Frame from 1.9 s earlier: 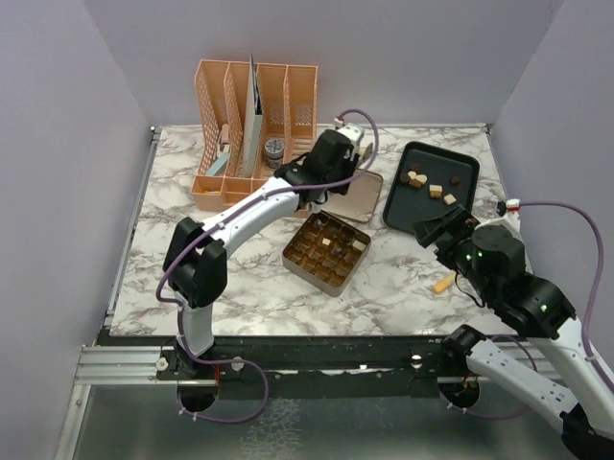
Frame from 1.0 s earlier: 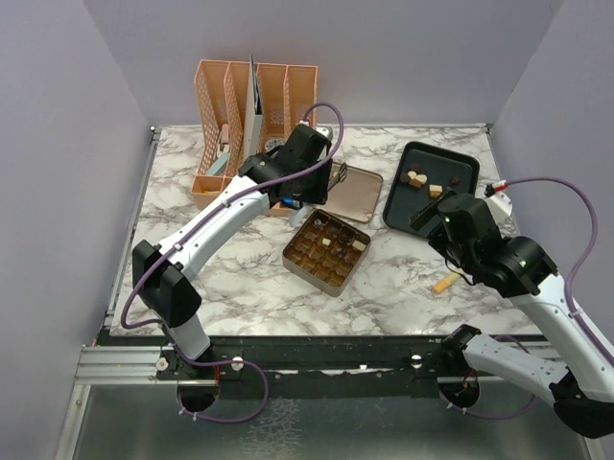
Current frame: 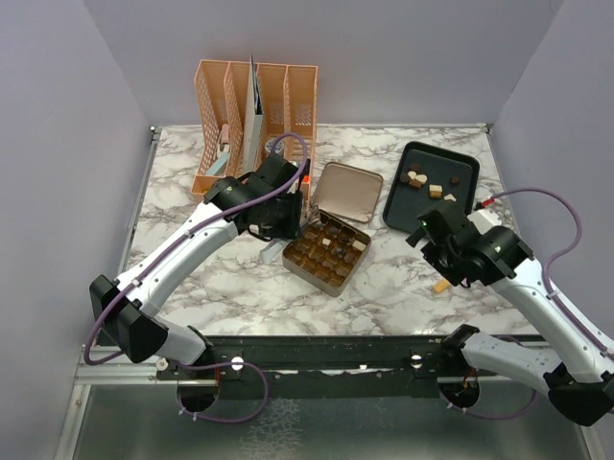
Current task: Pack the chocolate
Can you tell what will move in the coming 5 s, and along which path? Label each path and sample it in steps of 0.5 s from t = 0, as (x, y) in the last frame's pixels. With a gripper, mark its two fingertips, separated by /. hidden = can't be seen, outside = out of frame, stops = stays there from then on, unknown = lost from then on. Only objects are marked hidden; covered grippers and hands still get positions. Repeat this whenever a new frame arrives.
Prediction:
metal tongs: (291, 236) (292, 240) (292, 243) (295, 235) (311, 222) (347, 212) (384, 212) (413, 223) (423, 224) stops
robot's left gripper: (286, 236)/(299, 237) (285, 240)/(298, 241) (282, 244)/(297, 245) (284, 236)/(301, 238) (300, 220)/(314, 222) (343, 211)/(355, 217) (386, 215)/(397, 224) (404, 221)/(413, 232) (411, 222)/(420, 234) (416, 226)/(423, 235) (414, 229)/(420, 238)
robot's right gripper: (415, 241)/(442, 267) (415, 237)/(442, 263) (419, 235)/(445, 262) (425, 233)/(451, 260) (424, 238)/(453, 259) (434, 229)/(463, 247) (449, 230)/(475, 248) (455, 226)/(479, 244) (461, 223)/(484, 241) (466, 222)/(488, 241) (472, 224)/(492, 243)

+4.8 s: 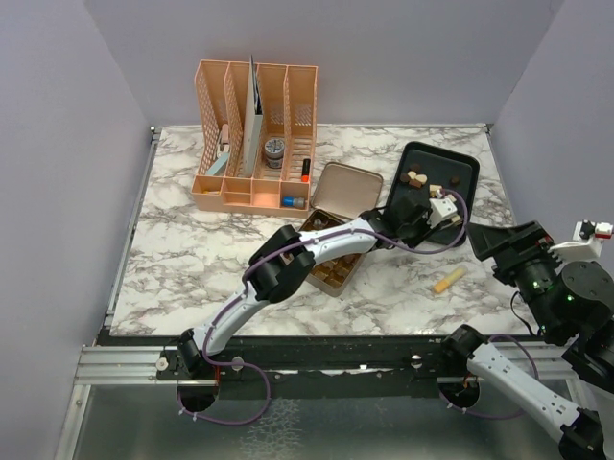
metal tongs: (427, 231) (420, 219) (375, 197) (338, 196) (300, 228) (281, 251) (278, 259) (276, 263) (276, 264) (283, 243) (325, 208)
square white chocolate: (456, 219) (450, 204) hidden hidden hidden hidden hidden hidden (300, 244) stops
robot's left gripper: (416, 228)/(423, 237) (406, 225)/(413, 233) (378, 192)/(387, 197) (333, 194)/(344, 198) (290, 230)/(301, 233) (276, 251)/(287, 253) (275, 259)/(287, 261) (273, 262)/(285, 263) (272, 262)/(286, 263) (280, 239)/(294, 241) (320, 206)/(333, 212)
robot's right gripper: (470, 223)/(491, 242) (468, 226)/(489, 245) (449, 234)/(472, 251) (427, 245)/(453, 262) (418, 248)/(444, 264) (412, 252)/(439, 268) (411, 254)/(437, 270) (412, 254)/(438, 269) (412, 255)/(438, 271) (415, 254)/(440, 270) (424, 247)/(447, 262)

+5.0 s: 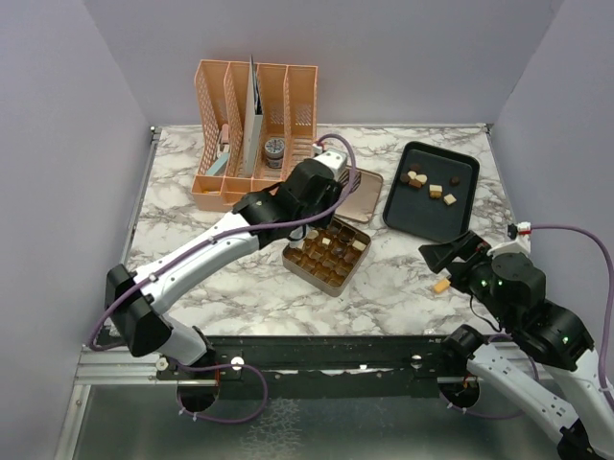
metal tongs: (325, 208) (377, 202) (399, 204) (412, 206) (413, 207) (413, 208) (412, 210) (404, 209) (394, 202) (349, 199) (309, 224)
caramel-coloured chocolate: (436, 194) (436, 194) (436, 194) (436, 194) hidden hidden hidden hidden (420, 180) (372, 171) (333, 196)
robot's left gripper: (319, 206)/(332, 212) (368, 204)/(378, 213) (390, 209)/(398, 218) (397, 206)/(405, 216) (401, 206)/(409, 215) (402, 205)/(410, 215) (404, 209)/(410, 216) (399, 211)/(405, 218) (388, 208)/(395, 213) (343, 192)/(353, 196) (297, 226)/(307, 230)
robot's right gripper: (423, 247)/(447, 262) (435, 244)/(457, 259) (438, 245)/(460, 261) (444, 242)/(465, 258) (447, 240)/(467, 257) (448, 240)/(468, 257) (449, 240)/(469, 257) (450, 242)/(469, 259) (450, 243)/(469, 260) (439, 249)/(460, 265) (427, 257)/(450, 273)

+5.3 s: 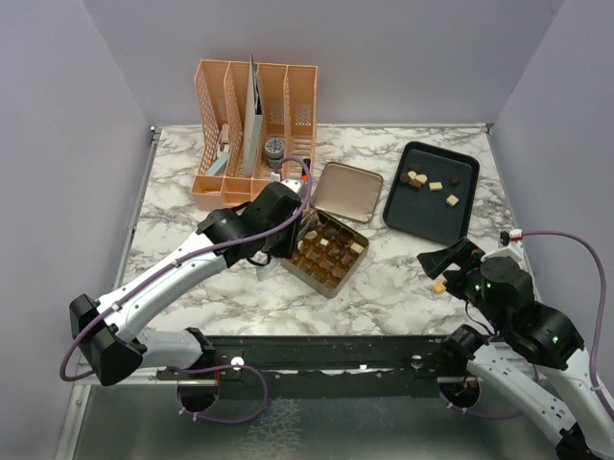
metal tongs: (287, 244) (283, 259) (281, 263) (283, 261) (297, 245) (327, 221) (359, 211) (391, 201) (396, 202) stops
caramel-coloured chocolate: (312, 218) (308, 238) (305, 245) (309, 251) (312, 254) (312, 254) (312, 254) (312, 254) (312, 254) (312, 254) hidden
robot's left gripper: (285, 245)/(296, 248) (279, 264)/(289, 266) (279, 266)/(289, 268) (279, 265)/(291, 269) (297, 242)/(308, 246) (325, 208)/(337, 214) (371, 195)/(380, 204) (385, 203)/(394, 211) stops
robot's right gripper: (422, 255)/(445, 271) (421, 255)/(444, 271) (421, 255)/(444, 271) (421, 255)/(444, 271) (422, 254)/(445, 270) (428, 249)/(450, 264) (433, 245)/(455, 261) (440, 242)/(461, 258) (444, 241)/(465, 258) stops

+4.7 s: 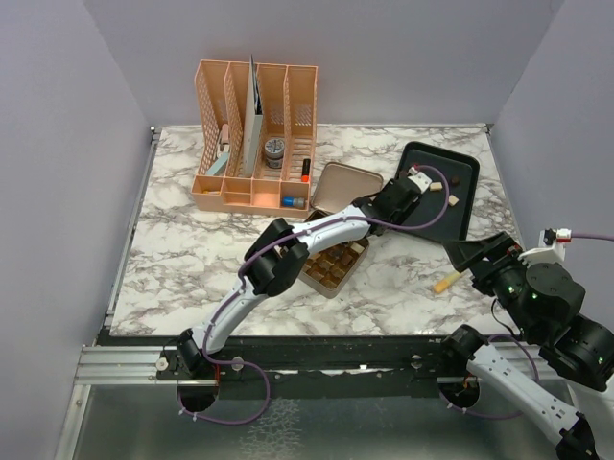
metal tongs: (394, 205) (394, 205) (395, 204) (398, 196) (375, 201) (325, 225) (294, 242) (287, 255) (290, 262) (290, 266) (293, 265)
brown rectangular chocolate: hidden hidden hidden hidden hidden (353, 199) (321, 215) (318, 229) (326, 239) (324, 250) (324, 254)
robot's left gripper: (383, 203)/(395, 213) (386, 203)/(397, 212) (388, 204)/(397, 212) (392, 197)/(402, 204) (374, 197)/(385, 204) (315, 221)/(327, 226) (288, 240)/(301, 245) (281, 255)/(294, 260) (283, 261)/(295, 266) (286, 265)/(298, 270) (288, 265)/(302, 272)
robot's right gripper: (447, 241)/(468, 257) (449, 240)/(469, 257) (451, 240)/(471, 257) (452, 246)/(471, 263) (448, 251)/(468, 269) (438, 257)/(462, 275) (423, 262)/(450, 281) (416, 260)/(443, 280) (419, 258)/(444, 280) stops

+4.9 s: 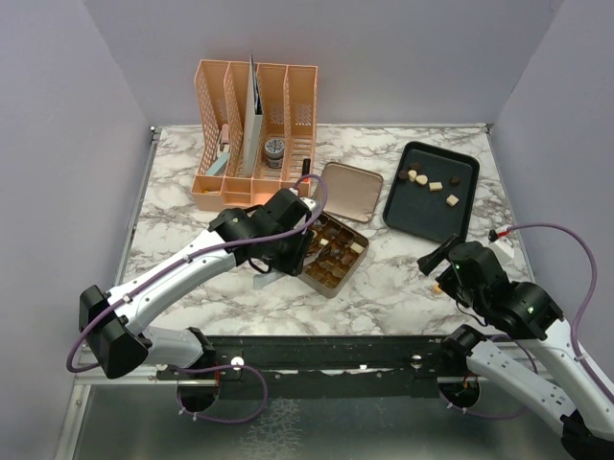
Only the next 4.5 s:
metal tongs: (292, 267) (300, 256) (327, 224) (367, 203) (389, 209) (411, 214) (422, 218) (422, 218) (415, 213) (392, 210)
robot's left gripper: (288, 265)/(301, 271) (288, 264)/(303, 271) (321, 217)/(335, 224) (373, 201)/(384, 211) (412, 212)/(421, 222) (412, 211)/(421, 222) (413, 214)/(422, 225) (414, 215)/(420, 222) (407, 210)/(415, 218) (381, 211)/(390, 218)
robot's right gripper: (422, 260)/(448, 282) (423, 260)/(448, 281) (436, 242)/(459, 264) (456, 233)/(477, 255) (465, 232)/(485, 255) (466, 233)/(486, 256) (466, 233)/(486, 256) (465, 236)/(485, 258) (459, 237)/(480, 259) (451, 240)/(472, 261)

